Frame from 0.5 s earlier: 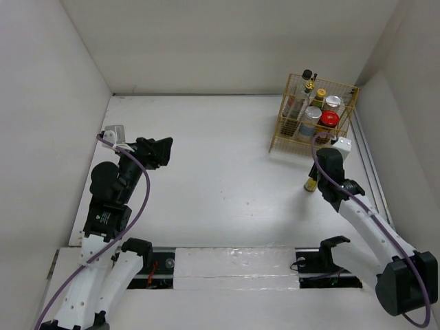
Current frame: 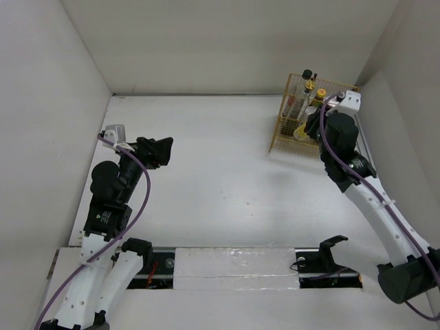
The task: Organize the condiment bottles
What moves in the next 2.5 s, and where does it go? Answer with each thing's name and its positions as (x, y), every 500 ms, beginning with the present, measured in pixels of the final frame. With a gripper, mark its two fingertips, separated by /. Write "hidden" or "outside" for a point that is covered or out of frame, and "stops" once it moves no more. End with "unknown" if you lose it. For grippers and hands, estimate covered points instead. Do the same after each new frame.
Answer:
small yellow-label bottle: (303, 129) (315, 129) (306, 138) stops
robot's left gripper: (156, 138)/(170, 137) (156, 138)/(170, 137) (157, 138)/(171, 136) (155, 138)/(175, 137) (157, 139)/(178, 138) (158, 139)/(179, 138)
robot's right gripper: (313, 114)/(321, 117) (321, 112)/(329, 114) (309, 124)/(318, 126) (305, 114)/(328, 121) (240, 132)/(261, 119) (208, 199)/(223, 182)

